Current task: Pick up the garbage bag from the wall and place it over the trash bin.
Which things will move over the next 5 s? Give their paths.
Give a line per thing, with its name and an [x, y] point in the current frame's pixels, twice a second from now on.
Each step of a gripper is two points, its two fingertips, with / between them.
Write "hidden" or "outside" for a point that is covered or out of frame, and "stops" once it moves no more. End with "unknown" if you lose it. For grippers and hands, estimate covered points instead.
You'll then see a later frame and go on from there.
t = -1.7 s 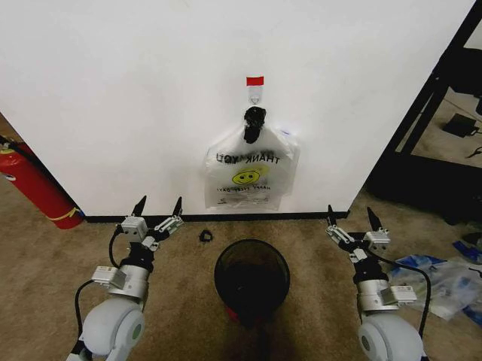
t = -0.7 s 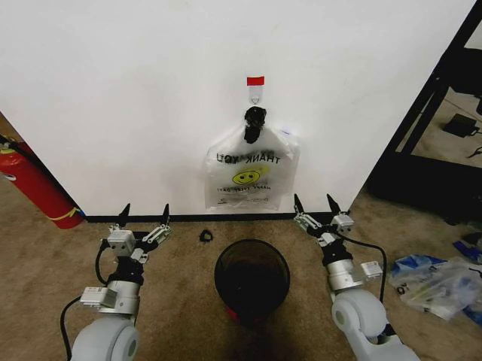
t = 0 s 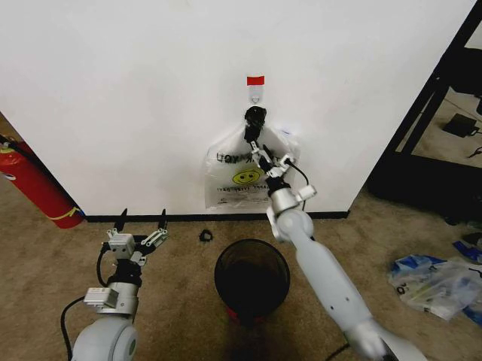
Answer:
translucent plastic bag with blue handles: [251, 167] [251, 167] [251, 167] [249, 166] [248, 165] [250, 165] [265, 171] [276, 184] [270, 184] [251, 180] [244, 179]
robot's left gripper: [128, 210]/[163, 210] [124, 210]/[159, 210] [125, 210]/[160, 210] [127, 212]/[162, 212] [129, 213]/[164, 213] [128, 212]/[163, 212] [134, 213]/[169, 213] [130, 214]/[166, 215] [132, 213]/[167, 214] [136, 211]/[170, 212] [141, 212]/[175, 214]
robot's right gripper: [264, 145]/[253, 136] [254, 140]/[242, 132] [255, 135]/[246, 129] [257, 134]/[250, 129] [256, 130]/[256, 130] [263, 180]/[262, 180] [286, 222]/[286, 222] [298, 235]/[298, 236] [303, 243]/[303, 244] [316, 237]/[316, 244] [300, 187]/[284, 200]

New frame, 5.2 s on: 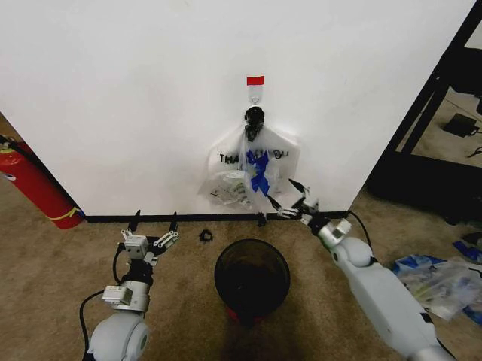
robot's left gripper: [140, 212]/[173, 213] [135, 212]/[168, 213] [134, 211]/[168, 212] [134, 211]/[167, 212] [168, 188]/[200, 201] [231, 183]/[252, 208] [246, 175]/[263, 199] [239, 169]/[249, 184] [241, 174]/[244, 177] [251, 190]/[253, 195] [259, 174]/[273, 195]
robot's right gripper: [289, 180]/[271, 195] [275, 181]/[265, 191] [274, 177]/[263, 188] [273, 183]/[272, 184] [274, 179]/[274, 179] [277, 185]/[277, 185] [273, 185]/[273, 185] [272, 185]/[272, 185] [278, 186]/[278, 186] [292, 188]/[292, 188] [284, 192]/[284, 192]

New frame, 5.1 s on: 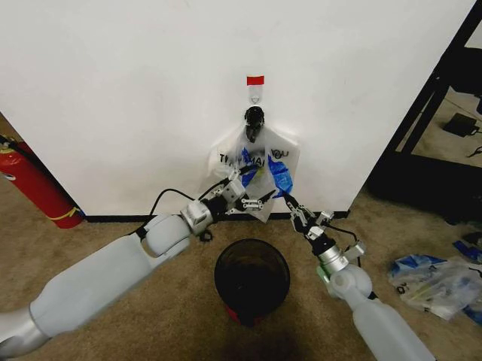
translucent plastic bag with blue handles: [250, 178] [254, 179] [257, 181] [259, 181] [259, 189] [257, 211] [253, 214] [251, 215] [256, 238] [266, 253] [270, 253]
robot's left gripper: [256, 167]/[272, 190] [247, 167]/[257, 180] [247, 170]/[254, 181] [242, 172]/[242, 172] [220, 162]/[220, 162] [215, 196]/[215, 196] [187, 194]/[187, 194] [179, 196]/[179, 196] [186, 217]/[186, 217] [204, 241]/[204, 241] [205, 242]/[205, 242]
robot's right gripper: [285, 193]/[285, 193] [293, 196]/[293, 196] [290, 194]/[290, 194] [296, 190]/[296, 190] [308, 202]/[307, 202] [309, 241]/[309, 241] [314, 235]/[314, 236] [337, 225]/[337, 225] [330, 238]/[329, 238] [339, 238]/[339, 238] [343, 242]/[343, 242]

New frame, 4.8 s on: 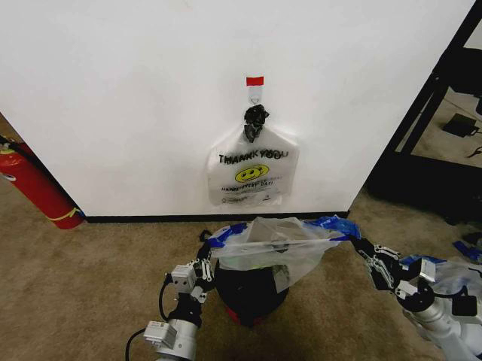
translucent plastic bag with blue handles: [275, 247] [262, 263] [257, 278] [263, 277] [263, 268] [261, 280] [260, 292] [257, 291] [254, 288] [253, 291] [253, 294]
robot's left gripper: [207, 242]/[207, 242] [199, 245]/[199, 245] [212, 265]/[212, 266] [216, 272]/[216, 272] [213, 247]/[213, 247] [215, 272]/[215, 272] [214, 302]/[214, 302] [207, 306]/[207, 306] [203, 307]/[203, 307] [201, 309]/[201, 309] [189, 301]/[196, 317]
robot's right gripper: [353, 238]/[353, 238] [317, 246]/[317, 246] [307, 270]/[307, 270] [320, 283]/[320, 283] [332, 257]/[332, 258] [321, 282]/[321, 282] [324, 305]/[324, 306] [316, 294]/[316, 294] [305, 281]/[305, 281] [301, 288]/[301, 288] [327, 299]/[325, 316]

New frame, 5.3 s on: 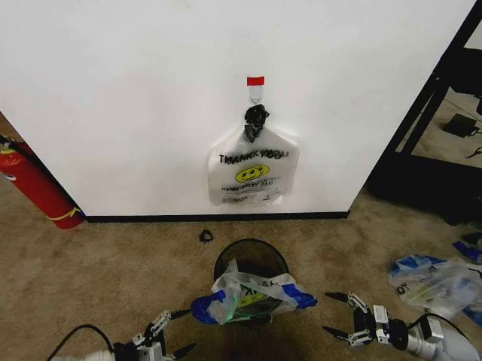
translucent plastic bag with blue handles: [252, 296] [252, 296] [252, 296] [253, 296] [256, 293] stops
robot's left gripper: [189, 311]/[193, 342] [199, 299]/[207, 339] [213, 284]/[232, 308] [224, 296]/[237, 312] [229, 299]/[230, 299] [217, 280]/[217, 280] [212, 280]/[212, 280] [223, 290]/[230, 299] [223, 277]/[230, 314] [222, 226]/[238, 248] [230, 234]/[246, 249]
robot's right gripper: [327, 296]/[327, 326] [308, 279]/[308, 314] [287, 272]/[286, 299] [284, 276]/[285, 296] [292, 285]/[292, 286] [293, 261]/[293, 261] [291, 258]/[291, 258] [306, 257]/[303, 266] [321, 238]/[315, 265] [324, 195]/[302, 216] [324, 197]/[300, 218]

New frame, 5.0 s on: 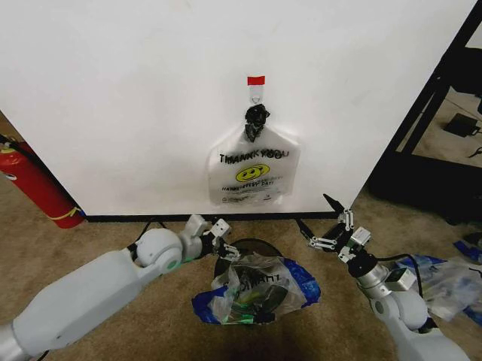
translucent plastic bag with blue handles: [256, 290] [256, 287] [264, 286] [269, 277] [262, 269] [265, 278] [261, 281] [261, 281] [260, 281] [265, 283] [267, 271]
black mesh trash bin: [252, 281] [252, 278] [256, 278] [254, 272] [245, 267] [248, 278] [243, 280] [243, 280] [243, 280] [246, 287] [247, 266]
robot's left gripper: [230, 234]/[246, 249] [228, 229]/[241, 240] [239, 241]/[242, 243] [225, 238]/[226, 238] [211, 257]/[212, 257] [214, 263]/[215, 263] [200, 259]/[217, 260] [194, 257]/[222, 259] [194, 252]/[224, 256] [199, 249]/[230, 255] [214, 257]/[246, 266]
robot's right gripper: [324, 197]/[300, 218] [327, 204]/[303, 225] [322, 206]/[299, 228] [325, 205]/[301, 226] [326, 211]/[304, 220] [308, 236]/[287, 241] [292, 267]/[272, 273] [285, 264]/[265, 268] [274, 270]/[264, 271] [268, 265]/[267, 265] [272, 248]/[272, 248]

